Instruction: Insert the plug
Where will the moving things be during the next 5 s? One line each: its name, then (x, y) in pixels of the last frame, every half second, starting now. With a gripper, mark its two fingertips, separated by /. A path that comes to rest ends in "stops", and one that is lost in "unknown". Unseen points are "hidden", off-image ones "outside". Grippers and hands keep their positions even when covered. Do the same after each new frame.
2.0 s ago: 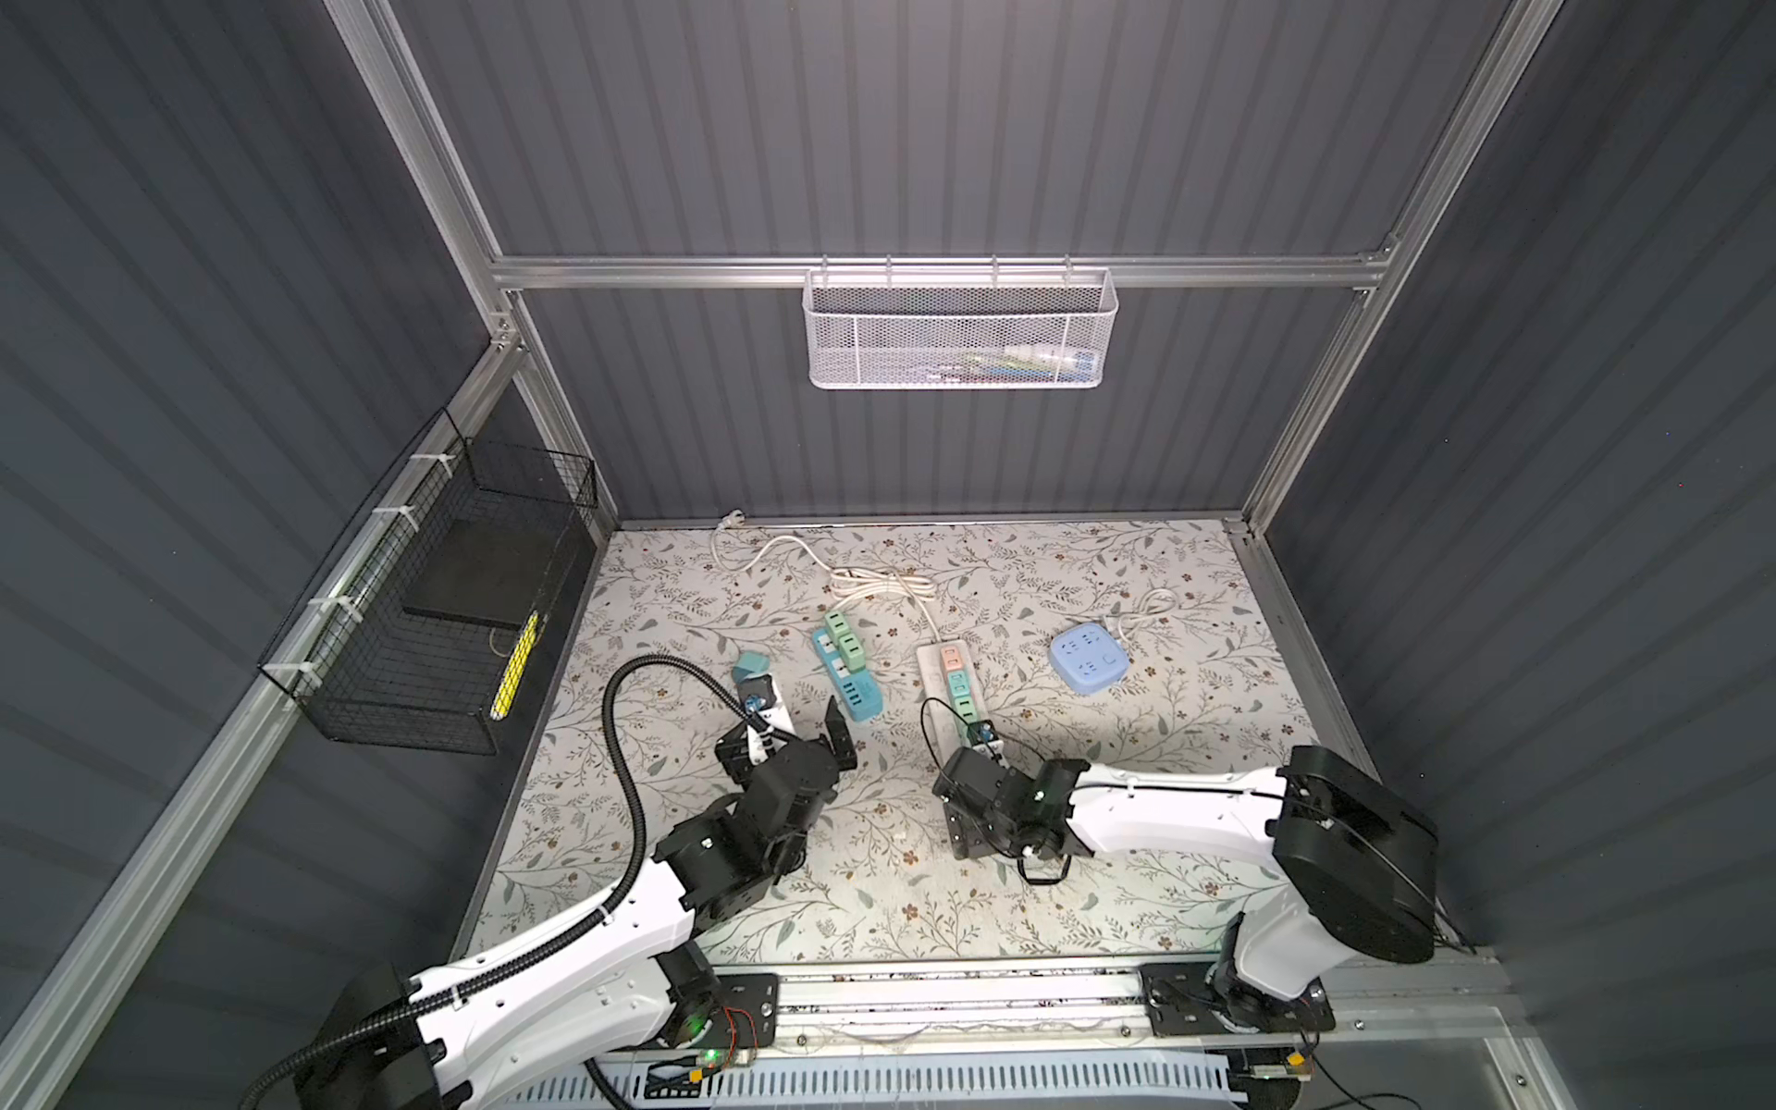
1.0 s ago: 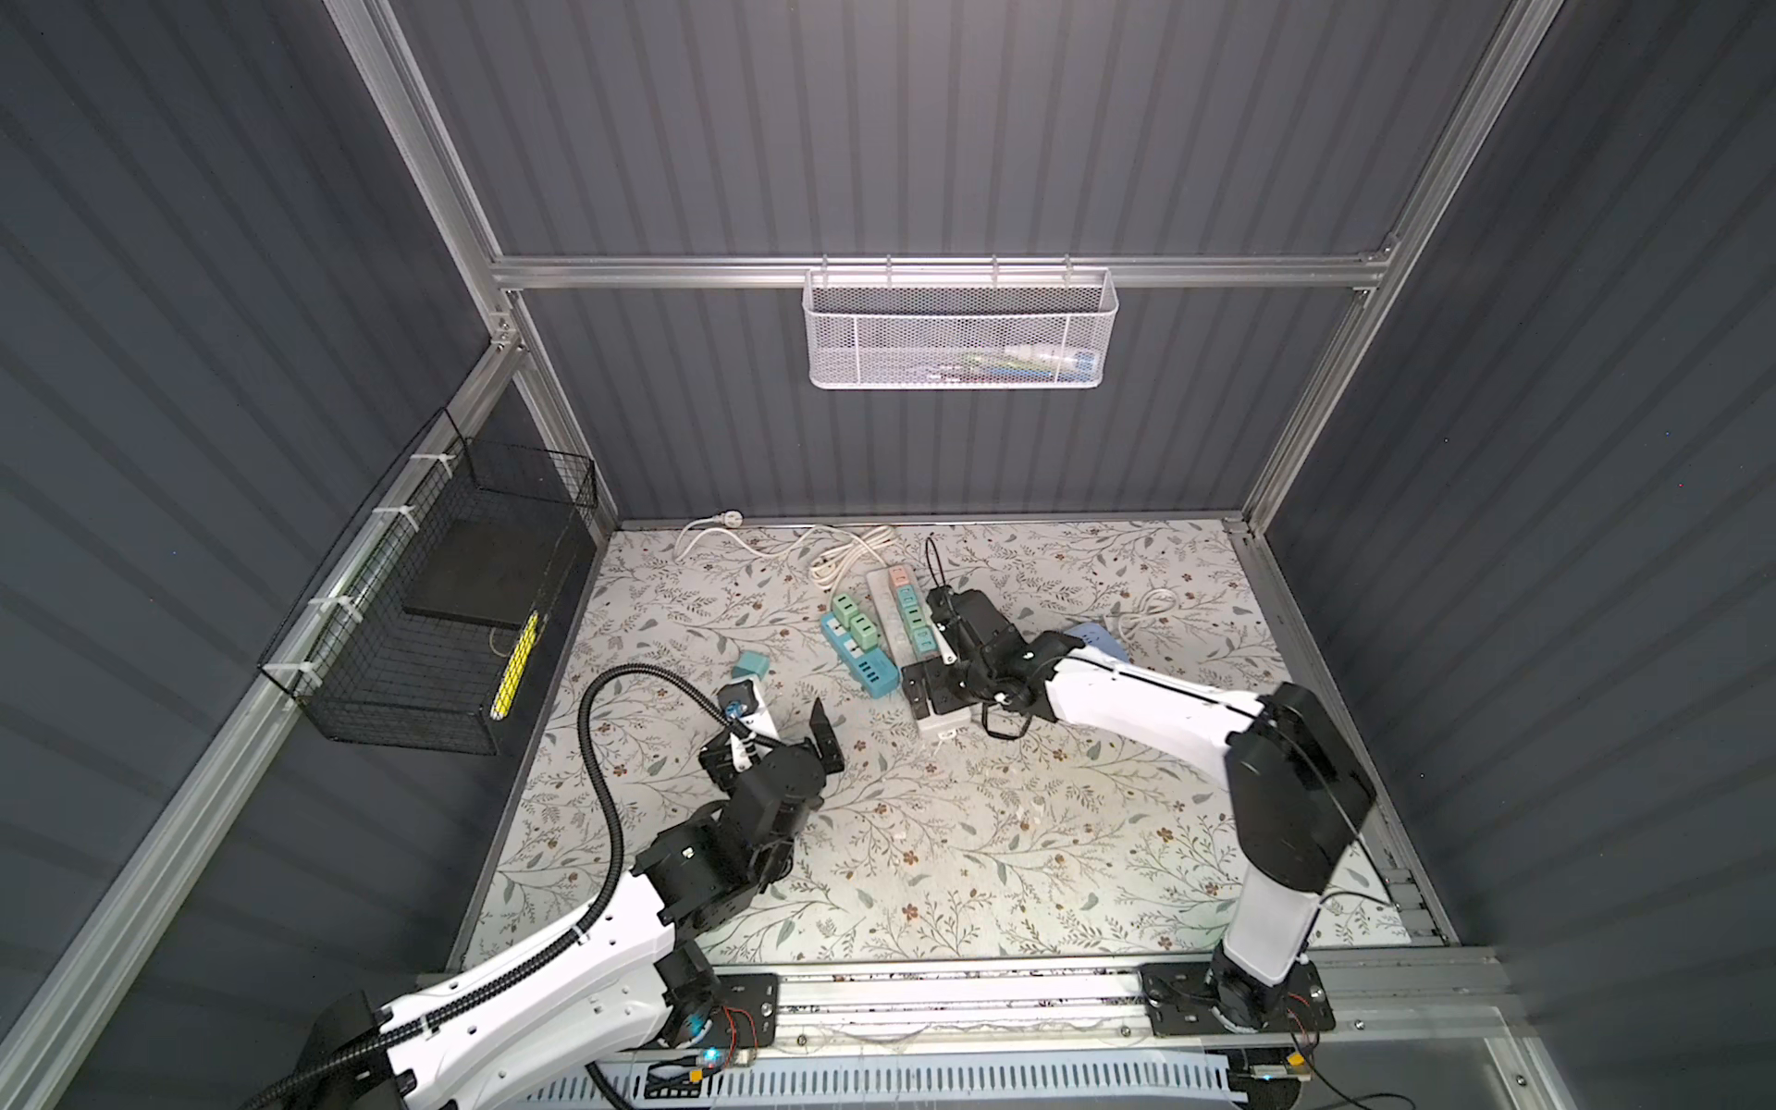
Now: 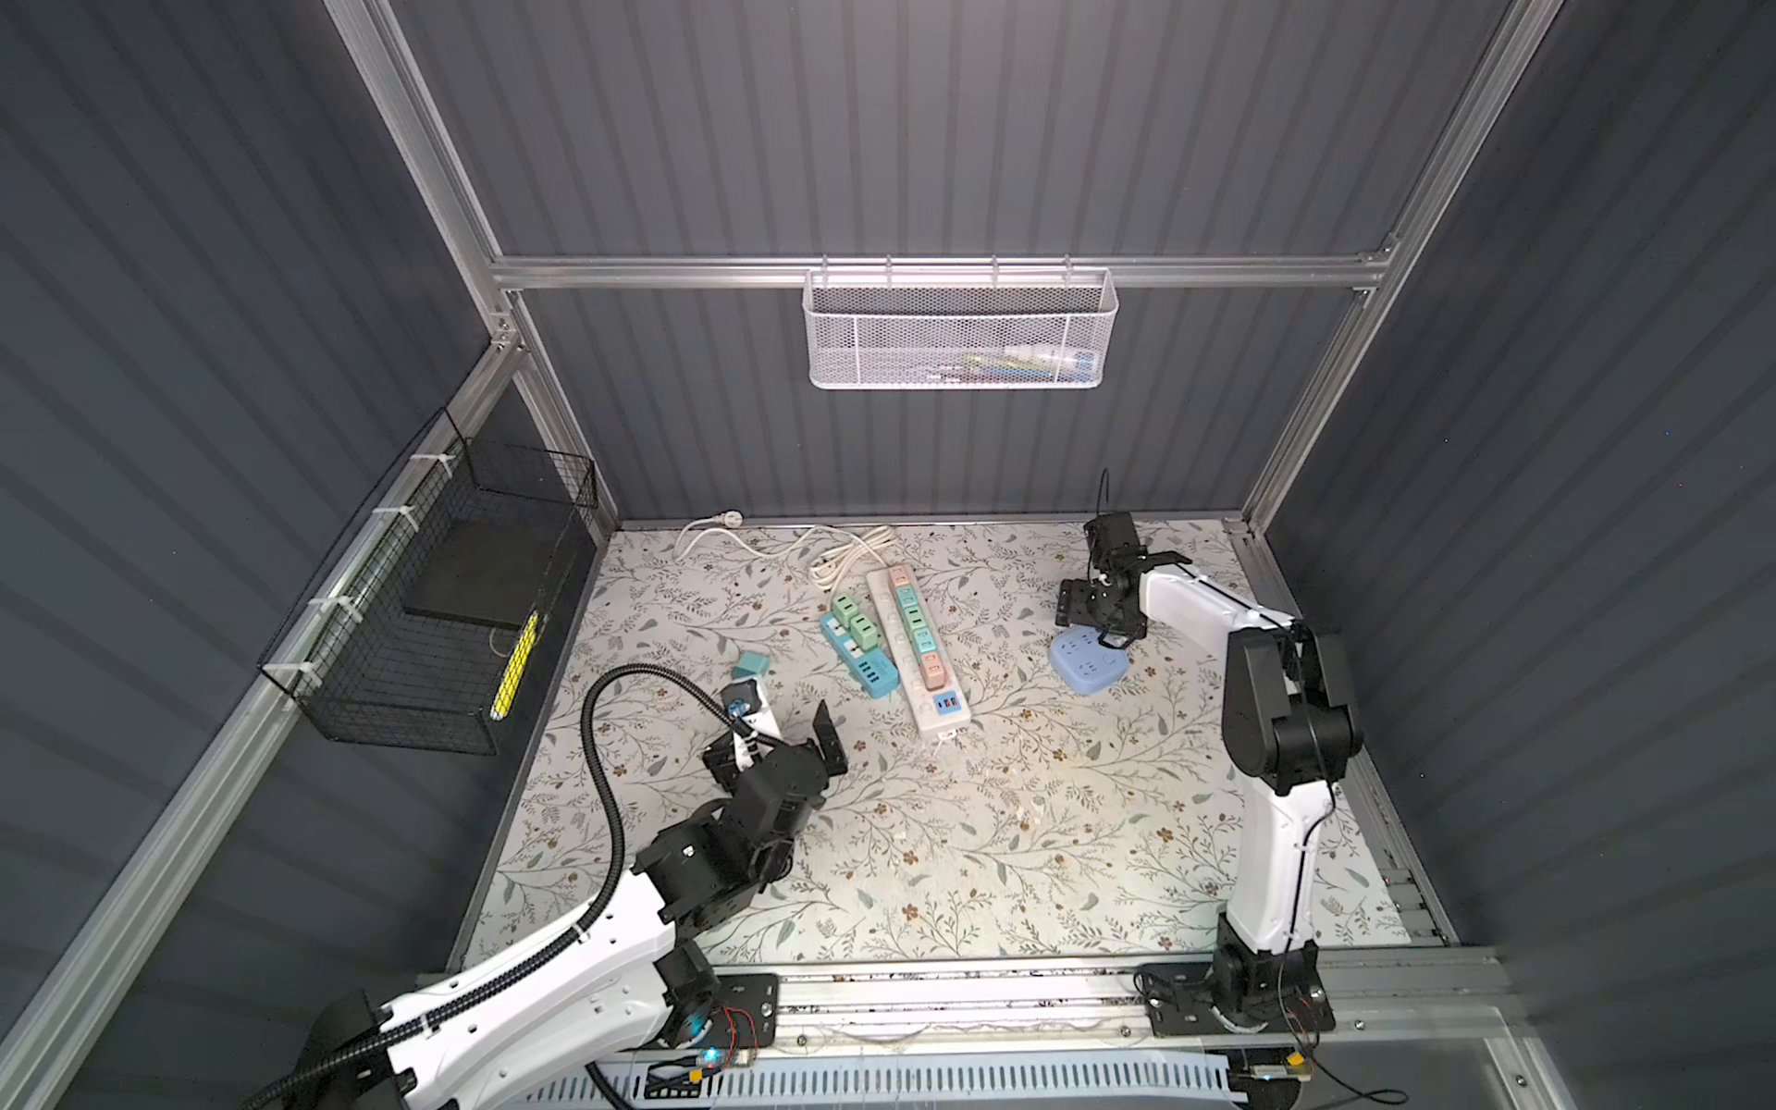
blue square socket block: (1088, 658) (1090, 706) (1069, 758) (1056, 770) stops
small teal plug: (749, 666) (749, 666) (749, 666) hidden hidden (749, 666) hidden hidden (932, 663) (982, 700) (1015, 731)
left gripper: (721, 716)/(821, 702) (719, 712)/(824, 698) (725, 713)/(829, 699) (731, 678)/(814, 678) (734, 653)/(795, 660) (732, 672)/(779, 667) (741, 669)/(771, 667) (752, 661)/(781, 661) (845, 658)/(870, 667) (971, 691)/(990, 713) (1004, 718)/(1019, 745)
right gripper: (1057, 622)/(1063, 583) (1062, 674)/(1072, 633) (1054, 723)/(1076, 688) (1059, 721)/(1072, 683) (1066, 714)/(1068, 672) (1065, 724)/(1068, 683) (1063, 724)/(1066, 683) (1063, 724)/(1066, 683) (1061, 726)/(1063, 686) (1073, 744)/(1058, 701) (1077, 776)/(1045, 730)

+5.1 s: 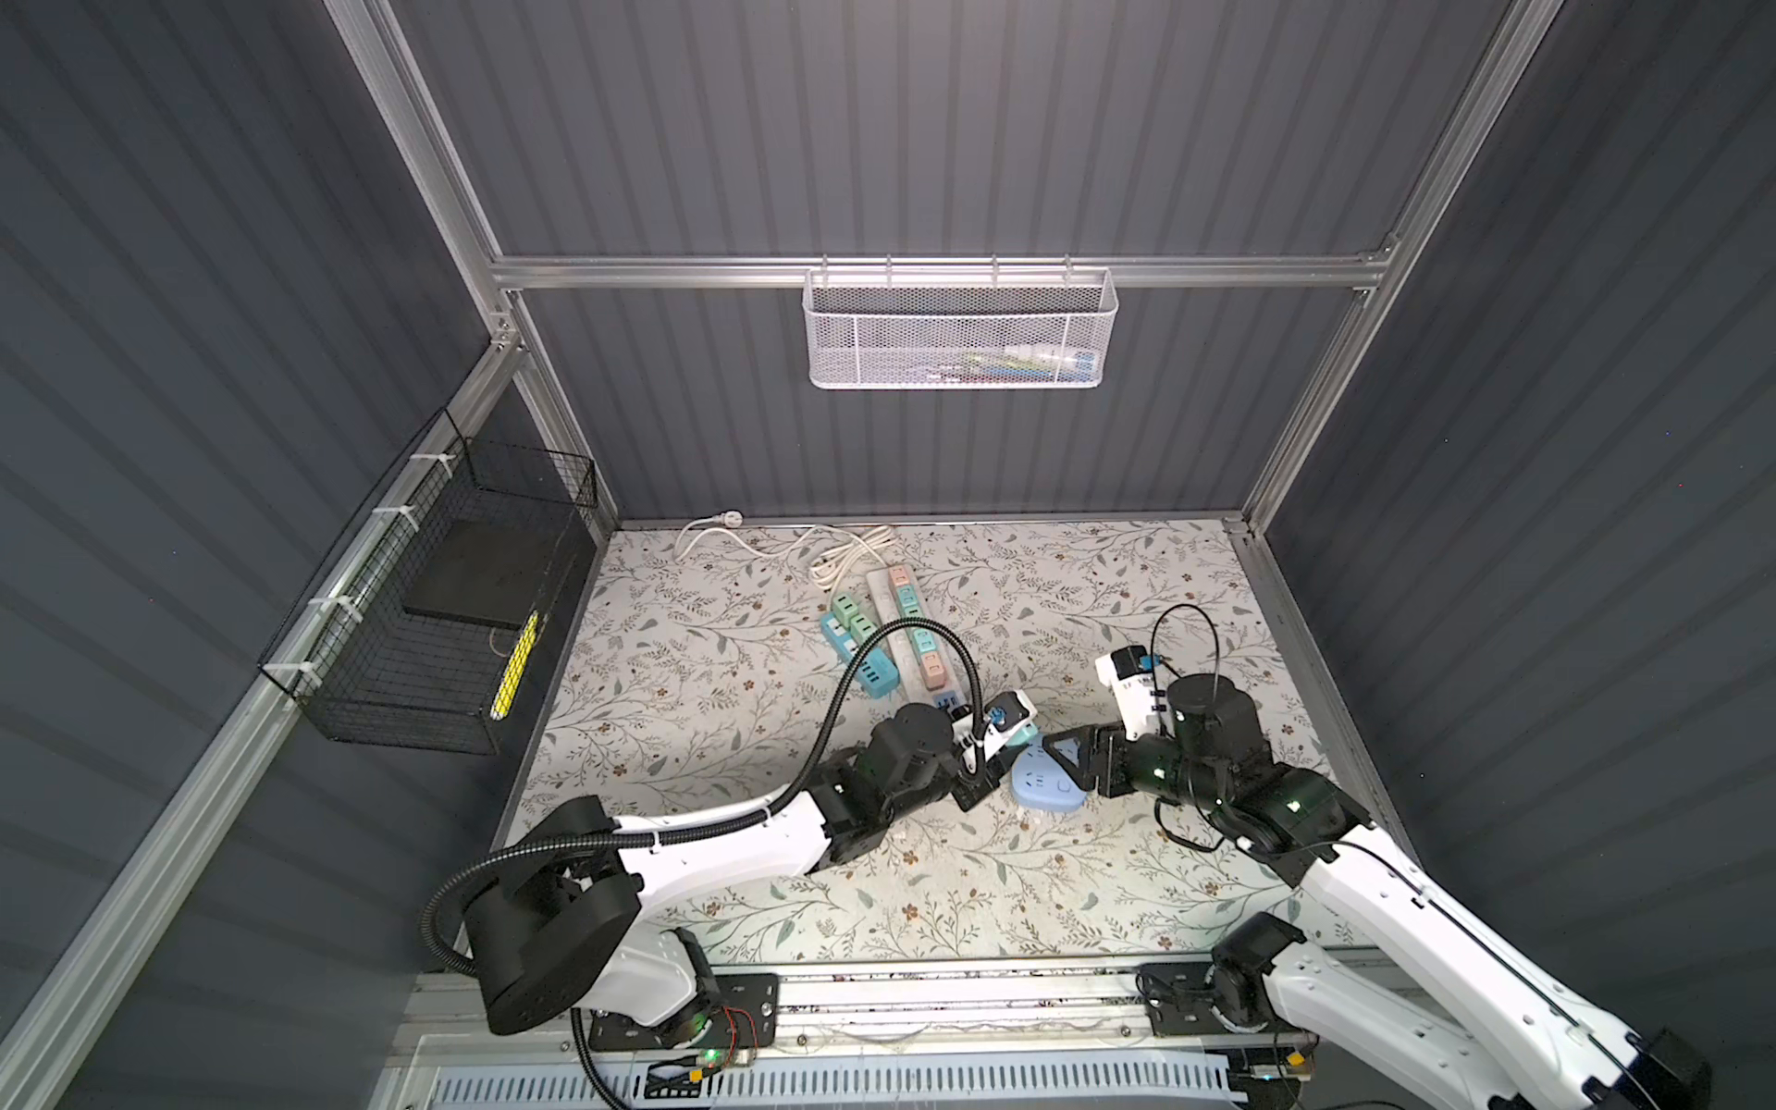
small teal plug: (1018, 735) (1021, 738) (1023, 735) (1027, 735) (1071, 738) hidden hidden hidden hidden hidden (1052, 746)
left gripper: (1007, 721)/(1021, 749) (1010, 724)/(1024, 752) (1005, 718)/(1022, 754) (993, 710)/(1016, 760) (827, 727)/(921, 730) (805, 738)/(905, 730) (803, 738)/(902, 730) (801, 738)/(901, 729) (797, 736)/(897, 727) (783, 731)/(887, 718) (781, 725)/(887, 713)
right gripper: (1077, 785)/(1041, 738) (1052, 766)/(1021, 721) (1034, 748)/(1021, 721) (1032, 744)/(1021, 721) (1074, 758)/(1068, 721) (1063, 769)/(1063, 735) (1058, 769)/(1061, 738) (1040, 763)/(1043, 732) (1029, 761)/(1032, 730) (1036, 758)/(1038, 730) (1055, 765)/(1056, 728)

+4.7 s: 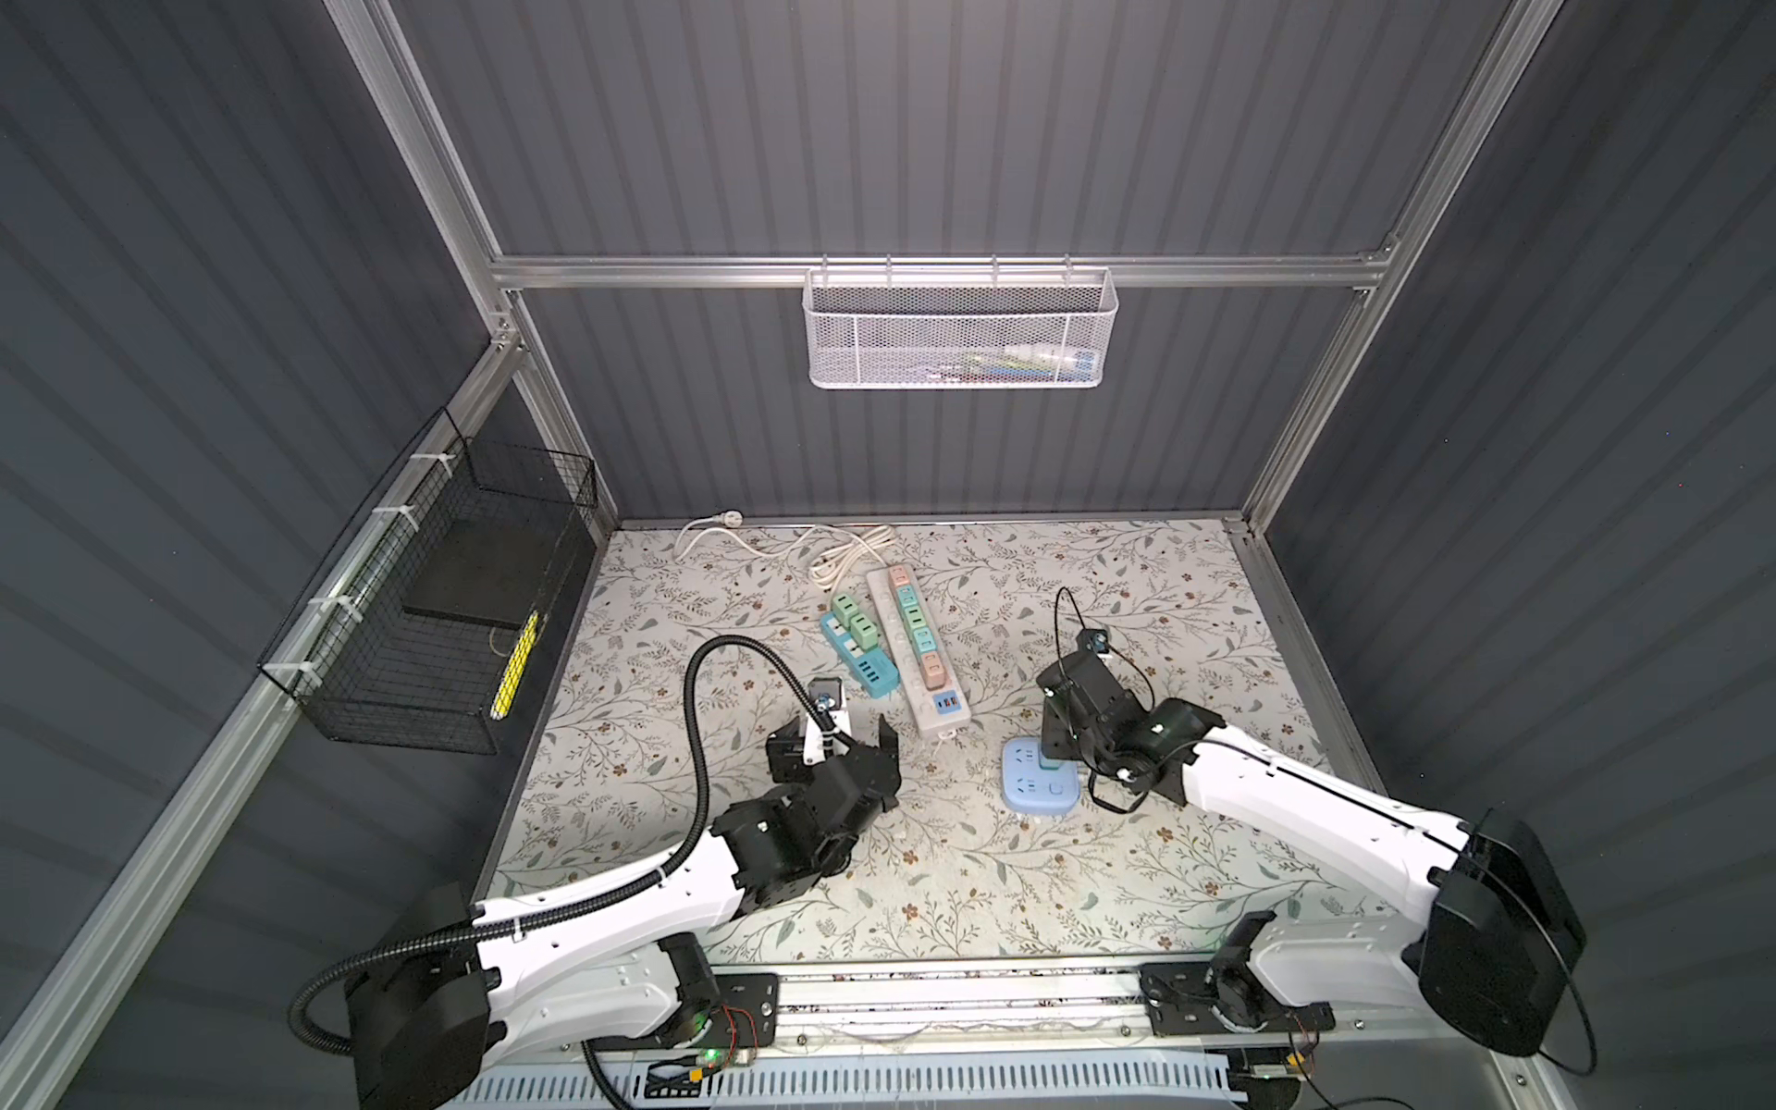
blue square socket block: (1041, 777) (1041, 777) (1039, 772) (1034, 754) (1023, 719) stops
small teal plug: hidden (1052, 746) (1050, 742) (1047, 726) (1039, 697) stops
left gripper: (777, 730)/(882, 716) (785, 721)/(891, 710) (787, 720)/(891, 710) (786, 718)/(890, 709) (776, 713)/(883, 702) (766, 683)/(882, 680) (800, 669)/(901, 699) (770, 657)/(860, 683) (703, 691)/(783, 693) (674, 676)/(752, 669) (676, 668)/(754, 662)
right gripper: (1049, 758)/(1052, 730) (1060, 772)/(1060, 727) (1062, 802)/(1065, 761) (1061, 807)/(1067, 767) (1061, 758)/(1065, 714) (1070, 724)/(1070, 676) (1076, 689)/(1075, 635) (1092, 692)/(1092, 630) (1094, 694)/(1094, 630) (1093, 700)/(1091, 640) (1117, 716)/(1119, 658)

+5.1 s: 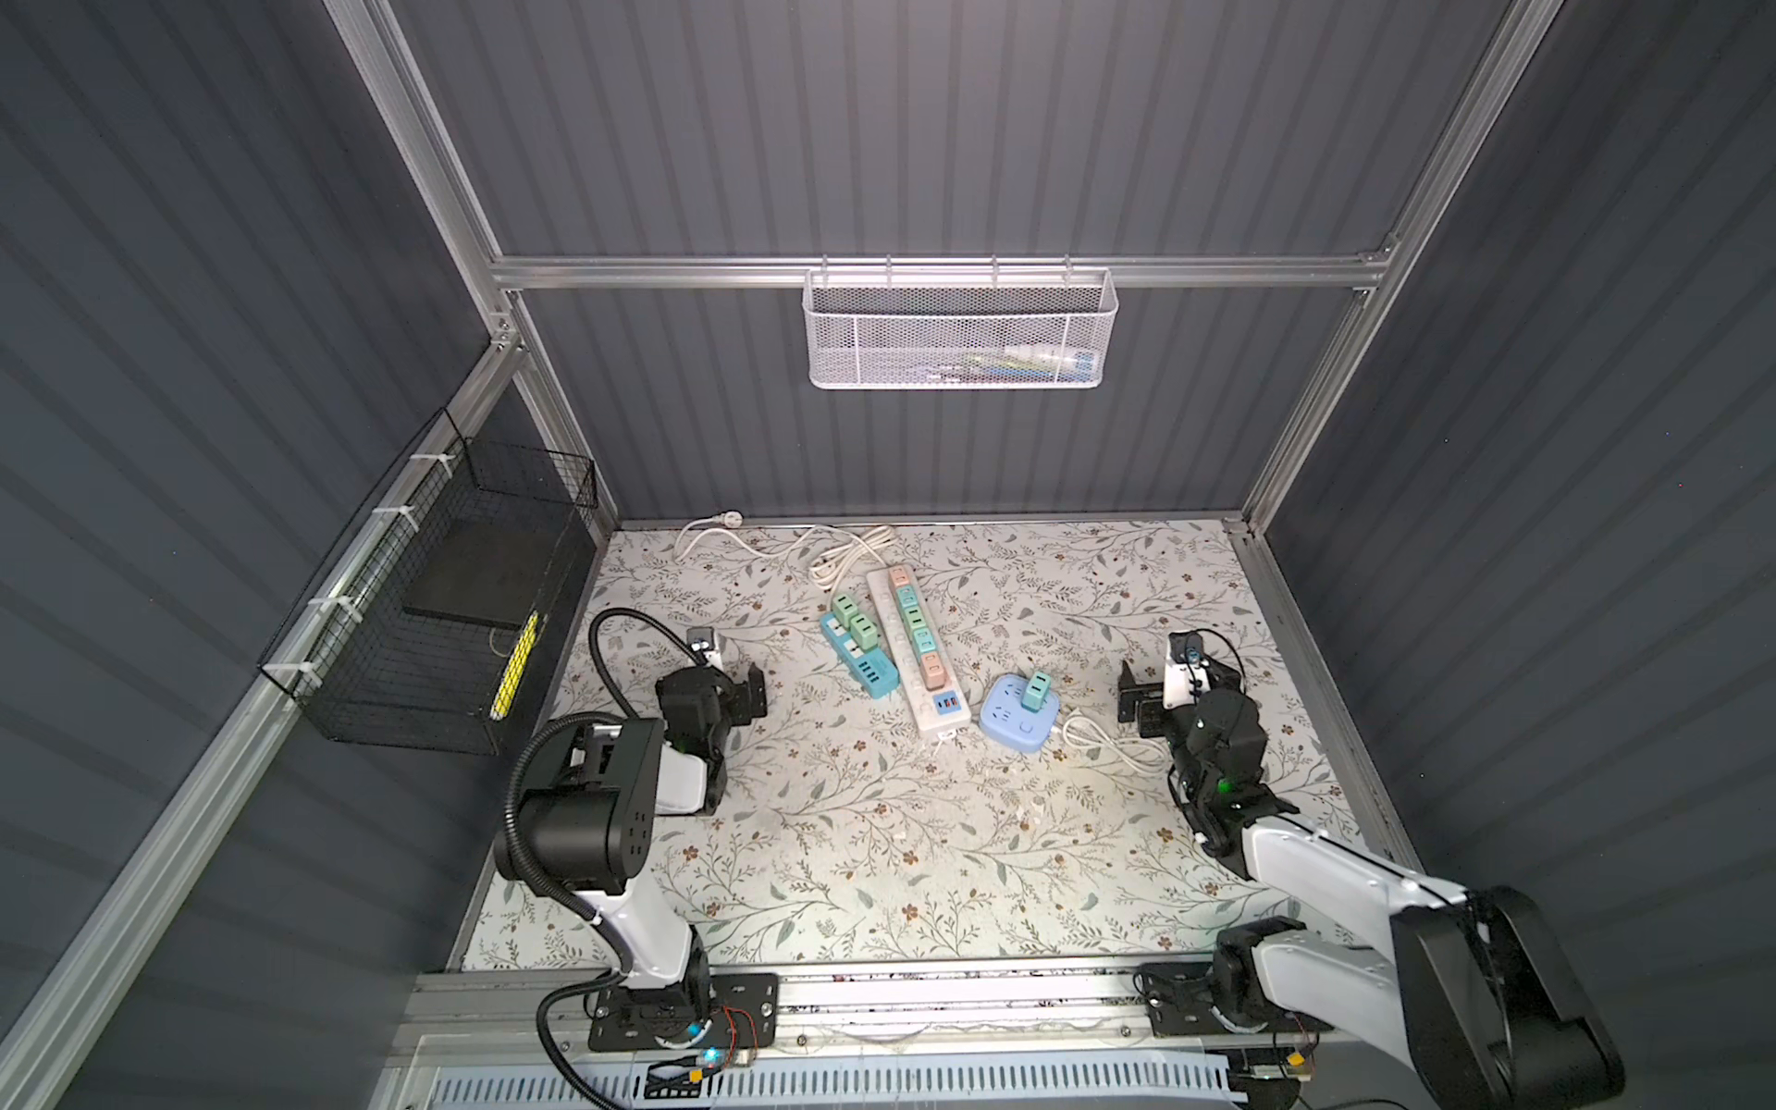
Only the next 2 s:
right gripper: (1121, 719)/(1124, 660) (1132, 730)/(1143, 672) (1168, 684)/(1186, 631) (1160, 694)/(1174, 641) (1160, 694)/(1174, 641)

